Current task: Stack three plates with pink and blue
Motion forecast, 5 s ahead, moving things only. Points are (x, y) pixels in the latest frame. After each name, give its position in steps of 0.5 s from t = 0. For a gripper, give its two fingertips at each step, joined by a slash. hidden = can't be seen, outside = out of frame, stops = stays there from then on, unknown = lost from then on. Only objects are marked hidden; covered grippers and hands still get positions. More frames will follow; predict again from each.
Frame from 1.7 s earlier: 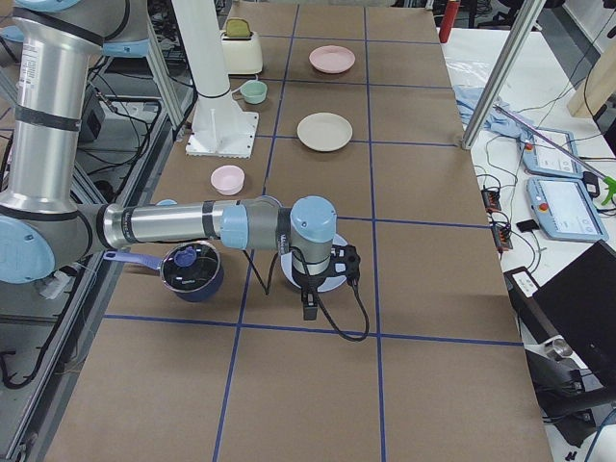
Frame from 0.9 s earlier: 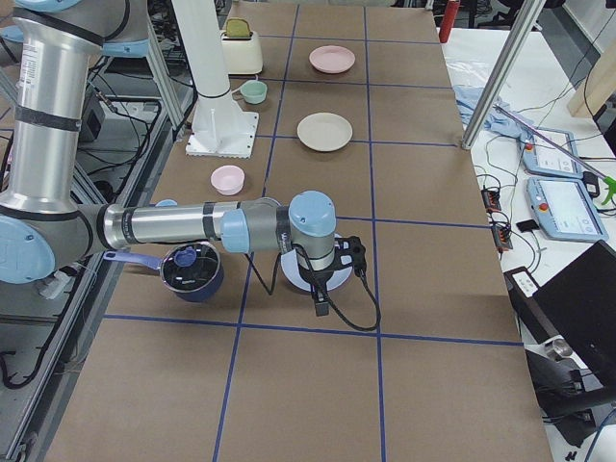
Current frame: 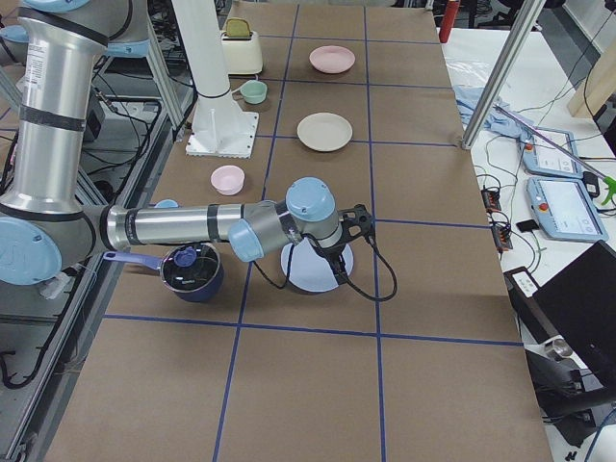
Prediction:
pink plate: (332, 59) (332, 59) (331, 60) (330, 61) (331, 68) (331, 80) (332, 92) (330, 104) (327, 117) (324, 129) (323, 131)
left gripper: (344, 283)/(343, 277) (343, 282)/(342, 276) (343, 283)/(342, 277) (343, 284)/(342, 278) (343, 284)/(342, 278) (343, 284)/(342, 278) (343, 284)/(342, 278) (341, 287)/(340, 281) (340, 292)/(338, 284) (338, 297)/(336, 287) (333, 296)/(331, 287)
right gripper: outside (344, 35)/(350, 28) (341, 41)/(345, 35) (337, 49)/(339, 44) (336, 58)/(337, 54) (337, 68)/(338, 64) (338, 79)/(339, 74) (338, 80)/(341, 74) (338, 77)/(343, 70) (339, 74)/(346, 66) (338, 70)/(346, 63)

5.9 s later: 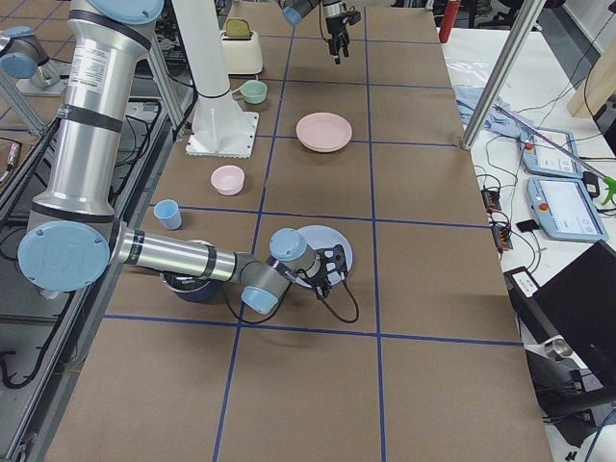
blue plate: (317, 256) (336, 213) (356, 169) (360, 142) (343, 136) (327, 130) stops
left gripper: (324, 295)/(322, 286) (339, 247)/(337, 239) (354, 200)/(352, 193) (356, 169)/(355, 162) (344, 159)/(343, 153) (331, 149)/(330, 143) (356, 180)/(358, 175) (377, 224)/(381, 219) (334, 297)/(336, 292) (309, 342)/(309, 336) (307, 347)/(307, 341)

